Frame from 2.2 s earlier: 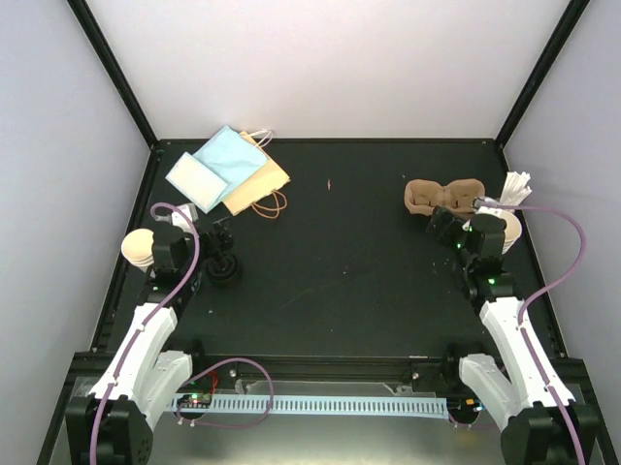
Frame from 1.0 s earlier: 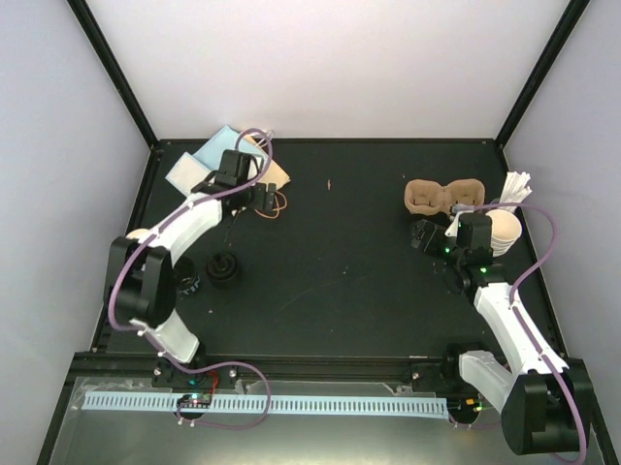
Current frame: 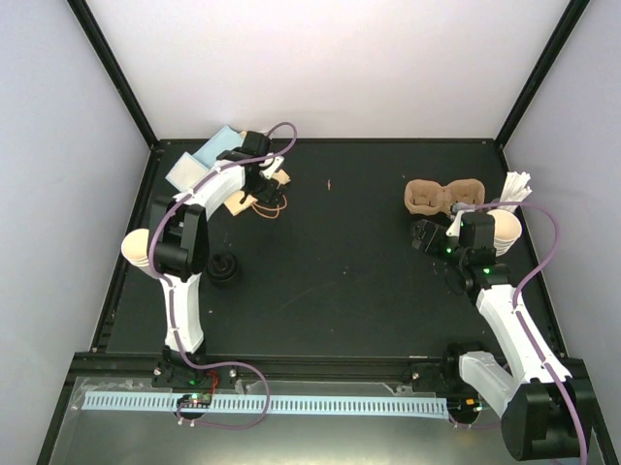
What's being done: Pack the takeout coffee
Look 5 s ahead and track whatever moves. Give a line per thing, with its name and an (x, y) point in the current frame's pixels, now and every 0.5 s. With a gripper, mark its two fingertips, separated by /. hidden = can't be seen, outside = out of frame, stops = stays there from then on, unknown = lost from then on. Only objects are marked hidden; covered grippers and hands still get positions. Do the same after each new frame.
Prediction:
brown paper bag: (246, 175) (246, 175) (246, 175) (253, 178) (273, 190) (296, 205) (312, 214) (313, 212) (308, 215) (308, 225) (307, 235)
light blue paper bag: (216, 169) (216, 169) (216, 169) (219, 173) (225, 182) (230, 189) stops
robot's left gripper: (253, 187)/(278, 200) (260, 197)/(282, 211) (265, 207)/(283, 219) (278, 204)/(278, 204) (282, 164)/(282, 164) (300, 170)/(301, 170) (312, 183)/(313, 184) (311, 150)/(312, 151) (313, 169)/(313, 169) (313, 195)/(313, 195) (317, 198)/(317, 198)
robot's right gripper: (411, 226)/(441, 237) (410, 227)/(440, 238) (410, 227)/(440, 238) (411, 226)/(440, 237) (411, 223)/(441, 233) (402, 220)/(430, 229) (372, 222)/(398, 223) (388, 191)/(419, 194) (382, 199)/(408, 200) (341, 213)/(365, 205) (325, 236)/(342, 227)

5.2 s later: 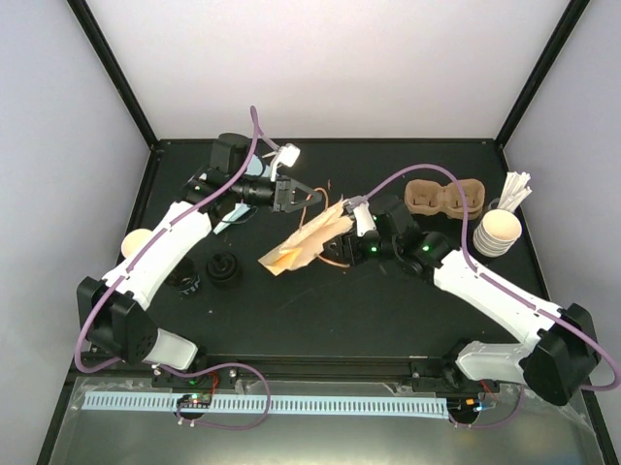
brown paper bag: (307, 239) (310, 238) (314, 236) (315, 236) (312, 254) (331, 262) (337, 256) (316, 263) (309, 256) (311, 259) (320, 265)
robot's left gripper: (320, 198)/(320, 198) (321, 198)/(321, 198) (299, 184)/(299, 184) (278, 179)/(278, 179) (320, 210)/(320, 210) (326, 217)/(326, 217) (329, 219)/(329, 219) (332, 220)/(332, 220) (332, 220)/(332, 220) (333, 222)/(333, 222) (329, 217)/(329, 217)
robot's right gripper: (324, 246)/(343, 238) (342, 245)/(362, 238) (357, 255)/(377, 249) (368, 253)/(392, 248) (348, 259)/(375, 250) (349, 247)/(378, 233) (356, 226)/(389, 216) (357, 220)/(376, 210) (342, 238)/(342, 238) (331, 257)/(331, 257) (320, 274)/(320, 274)

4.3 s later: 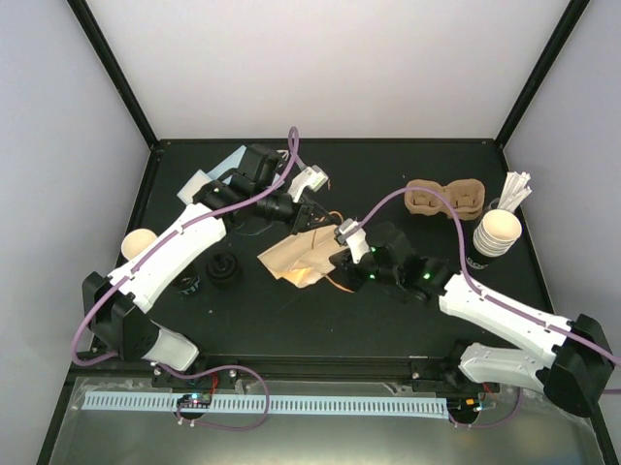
brown paper bag: (308, 257) (317, 263) (317, 267) (312, 270) (309, 269) (309, 271) (307, 284) (309, 292) (316, 287) (324, 278) (341, 260)
robot's left gripper: (333, 221)/(333, 221) (330, 220)/(330, 220) (325, 219)/(325, 219) (316, 230)/(316, 230) (322, 233)/(322, 233) (322, 241)/(322, 241) (322, 254)/(322, 254) (320, 251)/(320, 251) (322, 246)/(322, 246) (328, 233)/(328, 233) (337, 219)/(337, 219)
robot's right gripper: (331, 259)/(331, 259) (323, 268)/(323, 268) (318, 281)/(318, 281) (326, 281)/(326, 281) (313, 281)/(313, 281) (316, 282)/(316, 282) (317, 275)/(317, 275) (319, 273)/(319, 273) (316, 259)/(316, 259) (387, 191)/(388, 190) (412, 215)/(415, 215)

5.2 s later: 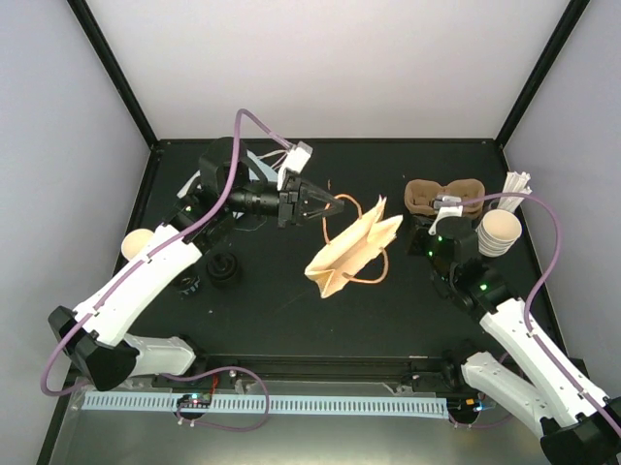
brown paper bag: (352, 248) (326, 248) (317, 243) (324, 243) (323, 242) (325, 243) (328, 245) (327, 246) (317, 243) (309, 240) (308, 240)
robot's left gripper: (342, 207)/(342, 207) (323, 192)/(323, 192) (322, 194)/(322, 194) (322, 192)/(322, 192) (324, 192)/(324, 192) (327, 191)/(327, 191) (327, 190)/(327, 190) (327, 190)/(327, 190) (295, 168)/(295, 168) (264, 163)/(264, 163) (245, 162)/(245, 162)
robot's right gripper: (413, 218)/(418, 219) (388, 232)/(400, 232) (355, 254)/(365, 255) (339, 262)/(348, 264) (328, 261)/(336, 264) (325, 262)/(328, 264) (326, 264)/(330, 265) (330, 265)/(330, 265) (335, 271)/(335, 271) (339, 271)/(339, 271) (348, 273)/(348, 273)

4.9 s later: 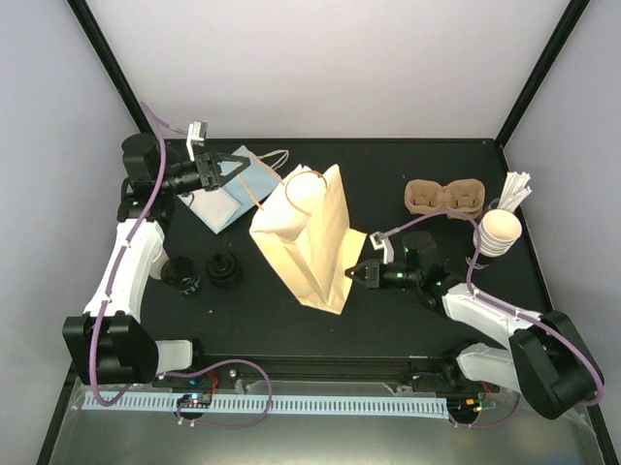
brown paper bag: (307, 239) (318, 246) (297, 231) (293, 233) (305, 236) (316, 236) (313, 246) (310, 252) (310, 256) (318, 264) (319, 267)
robot's left gripper: (248, 162)/(248, 162) (277, 176)/(277, 176) (291, 173)/(291, 173) (294, 178)/(294, 178) (307, 188)/(307, 188) (308, 185)/(308, 185) (310, 192)/(310, 192) (312, 199)/(312, 199) (315, 204)/(315, 204) (318, 209)/(318, 209) (322, 213)/(322, 213)
robot's right gripper: (346, 273)/(346, 273) (350, 276)/(351, 276) (350, 268)/(357, 268) (355, 238)/(364, 236) (363, 202)/(389, 196) (367, 205)/(388, 196) (357, 195)/(357, 195) (327, 220)/(327, 220) (323, 249)/(323, 249) (319, 243)/(319, 243) (321, 249)/(321, 249)

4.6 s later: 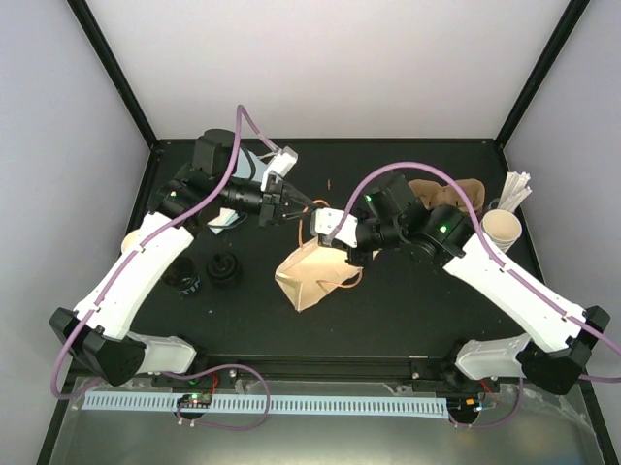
brown paper bag: (320, 266) (319, 267) (318, 267) (325, 268) (320, 274) (323, 284) (324, 287) (326, 290) (327, 293) (327, 292) (325, 288)
robot's left gripper: (319, 211)/(319, 211) (323, 213)/(323, 213) (326, 212)/(326, 212) (326, 210)/(326, 210) (330, 217)/(330, 217) (332, 221)/(332, 221) (333, 224)/(333, 224) (332, 223)/(332, 223) (331, 223)/(331, 223) (329, 215)/(329, 215) (332, 222)/(332, 222)
robot's right gripper: (321, 244)/(321, 244) (322, 251)/(322, 251) (321, 261)/(321, 261) (326, 279)/(326, 279) (322, 267)/(322, 267) (319, 280)/(319, 280) (317, 263)/(317, 263) (323, 282)/(323, 282) (323, 302)/(323, 302) (327, 308)/(327, 308) (318, 289)/(318, 289)

